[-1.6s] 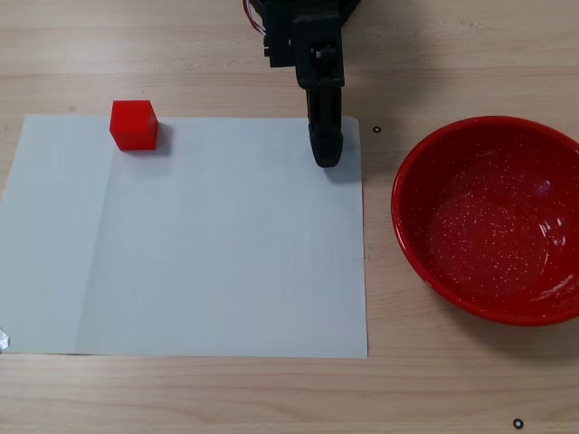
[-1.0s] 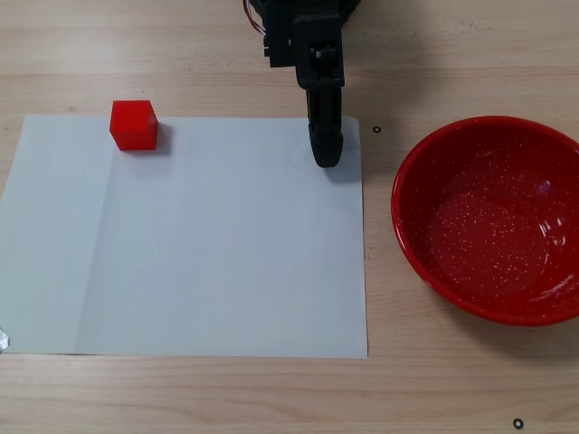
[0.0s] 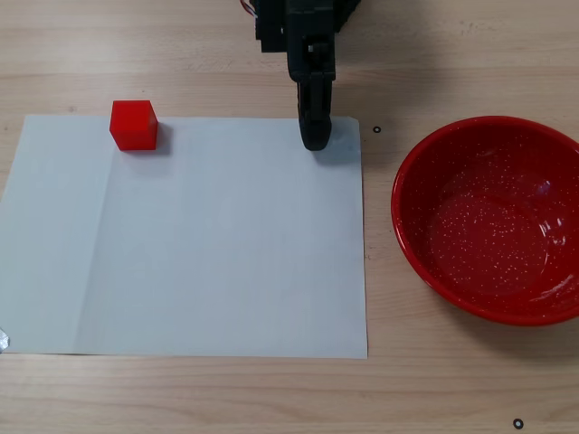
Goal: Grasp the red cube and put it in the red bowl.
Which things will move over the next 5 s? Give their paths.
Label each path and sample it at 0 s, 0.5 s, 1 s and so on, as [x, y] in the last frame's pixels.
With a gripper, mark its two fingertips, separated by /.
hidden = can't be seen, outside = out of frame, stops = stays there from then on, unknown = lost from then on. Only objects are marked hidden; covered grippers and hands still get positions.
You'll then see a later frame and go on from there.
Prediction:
black gripper: [316, 148]/[315, 144] [282, 129]/[283, 124] [249, 109]/[251, 104] [180, 84]/[183, 78] [128, 68]/[132, 61] [108, 81]/[121, 46] [100, 111]/[126, 29] [95, 140]/[119, 48] [105, 155]/[123, 62] [117, 161]/[131, 69] [123, 169]/[135, 77]

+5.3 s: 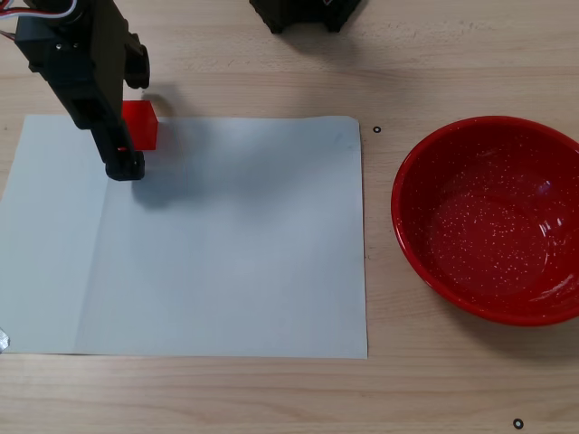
red cube: [134, 126] [134, 123] [133, 118] [133, 112] [154, 111] [265, 134] [401, 135] [489, 135] [495, 155] [493, 220] [496, 246]
black gripper: [127, 175]/[138, 83] [131, 160]/[138, 90] [133, 151]/[138, 88] [132, 146]/[138, 80] [157, 146]/[158, 78] [283, 167]/[256, 100] [434, 162]/[378, 107] [522, 161]/[463, 115] [520, 184]/[469, 139] [546, 197]/[472, 145] [504, 175]/[449, 136]

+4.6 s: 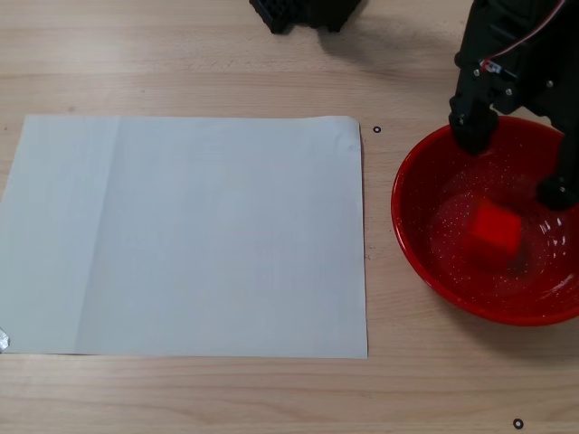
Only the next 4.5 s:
red cube: [493, 235] [497, 249] [501, 263] stops
black gripper: [553, 199]/[473, 145] [492, 169]/[443, 134] [431, 138]/[413, 122] [352, 124]/[347, 115] [315, 145]/[313, 137] [310, 163]/[309, 155] [316, 168]/[315, 162] [322, 174]/[321, 168] [319, 170]/[319, 165] [316, 167]/[316, 162]

